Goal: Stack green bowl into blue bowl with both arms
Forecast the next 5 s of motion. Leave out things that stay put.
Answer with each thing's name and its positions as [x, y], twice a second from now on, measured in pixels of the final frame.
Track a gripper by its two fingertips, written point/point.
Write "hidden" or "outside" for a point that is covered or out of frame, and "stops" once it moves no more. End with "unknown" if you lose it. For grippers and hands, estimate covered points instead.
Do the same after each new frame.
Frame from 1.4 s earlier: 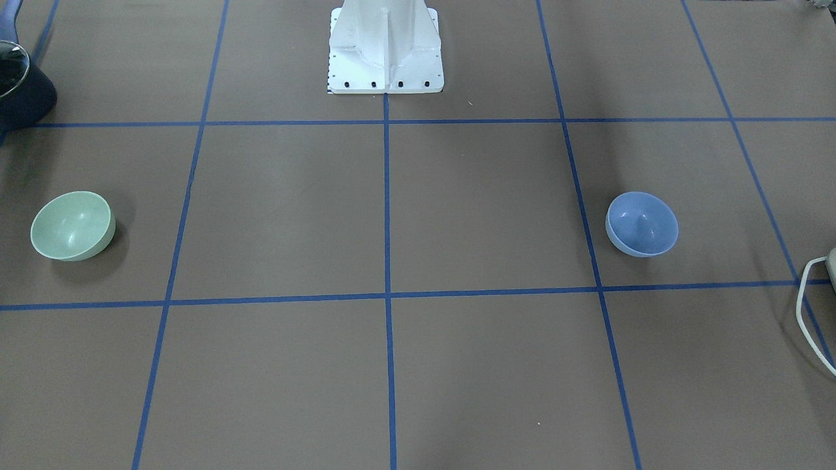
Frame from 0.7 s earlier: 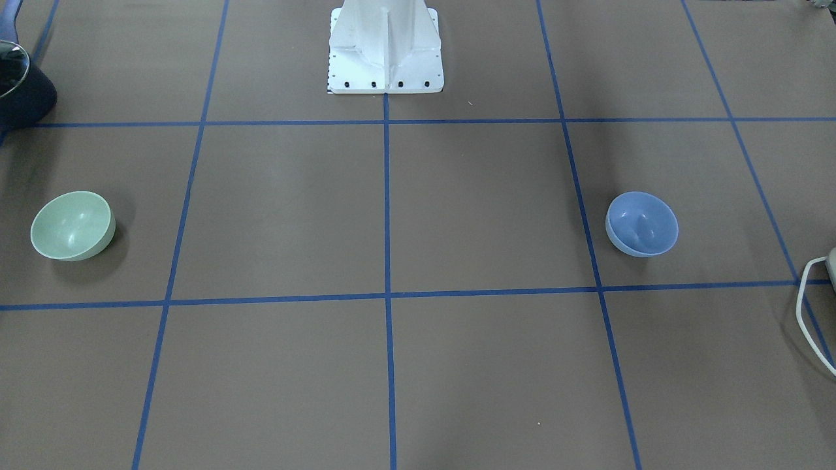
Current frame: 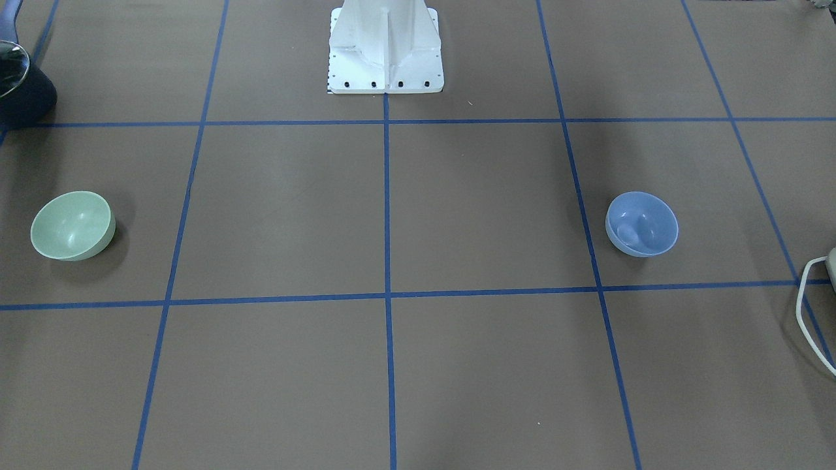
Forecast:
blue bowl: [641, 225] [641, 225] [641, 225] [641, 225] [641, 224] [640, 224] [638, 224] [637, 223] [624, 223] [597, 222] [536, 221]
robot's left gripper: outside outside [814, 212]/[765, 205] [736, 233]/[689, 226] [689, 239]/[660, 232] [673, 237]/[666, 235] [672, 238]/[665, 236] [671, 238]/[664, 237] [666, 236]/[664, 236] [637, 225]/[635, 224] [548, 226]/[546, 226]

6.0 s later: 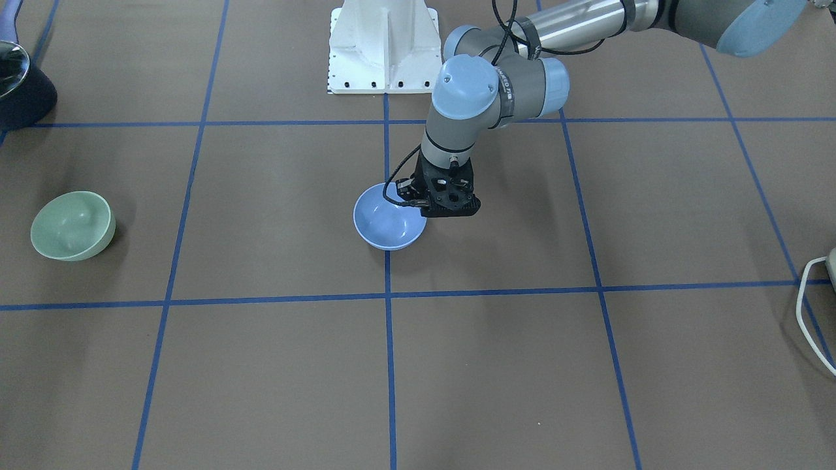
green bowl: [73, 226] [73, 226] [73, 226] [73, 226] [73, 226] [73, 226] [73, 226] [73, 226] [76, 228] [80, 229] [126, 227]
robot's left gripper: [426, 212]/[423, 212] [424, 211]/[421, 211] [431, 210]/[415, 210] [534, 214]/[487, 212] [753, 221]/[699, 212] outside outside outside outside outside outside
robot's right gripper: outside outside outside outside outside [12, 236]/outside [56, 233]/[3, 250] [51, 239]/[22, 248] [46, 242]/[31, 247] [44, 242]/[42, 243] [62, 248]/[59, 249]

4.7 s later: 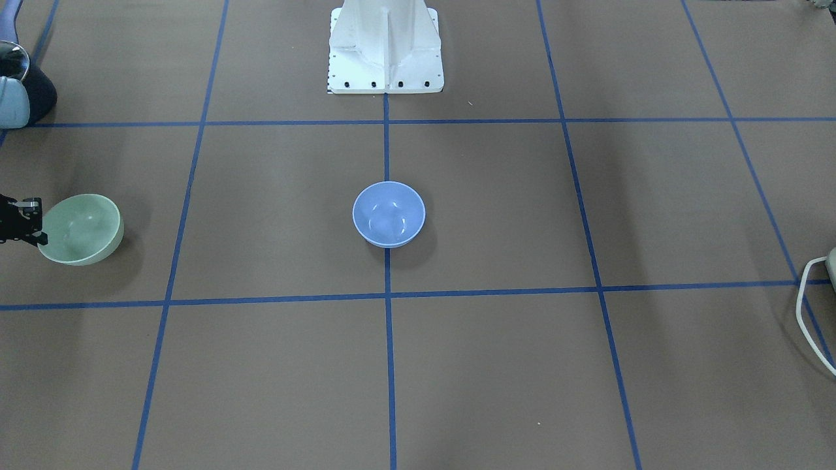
green bowl: [81, 230] [171, 224] [251, 220] [305, 217] [359, 213] [391, 210] stops
robot's right gripper: [48, 243]/[45, 244] [96, 247]/[94, 247] [245, 222]/[243, 222] [351, 196]/[348, 196] [362, 206]/[360, 206] [364, 220]/[361, 220] [362, 218]/[360, 218] [358, 214]/[355, 214] [359, 215]/[356, 215] [370, 213]/[348, 214] [347, 232]/[296, 235]

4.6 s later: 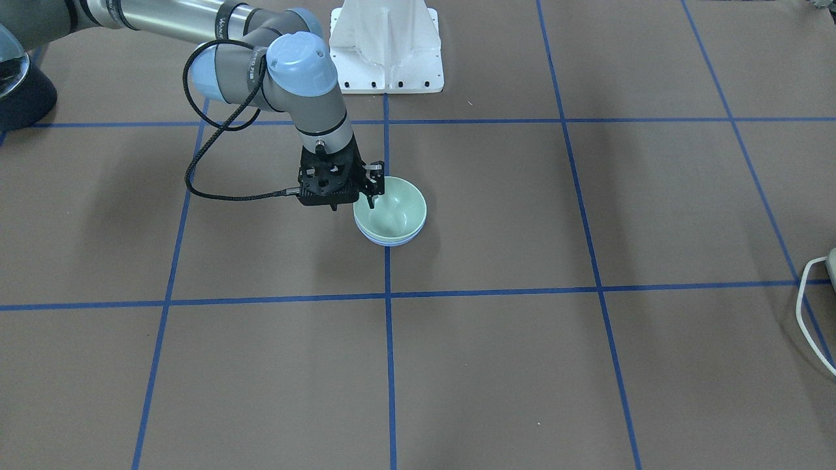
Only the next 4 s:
robot's right gripper: [374, 213]/[342, 214] [318, 246]/[265, 249] [105, 293]/[37, 301] outside outside outside stops

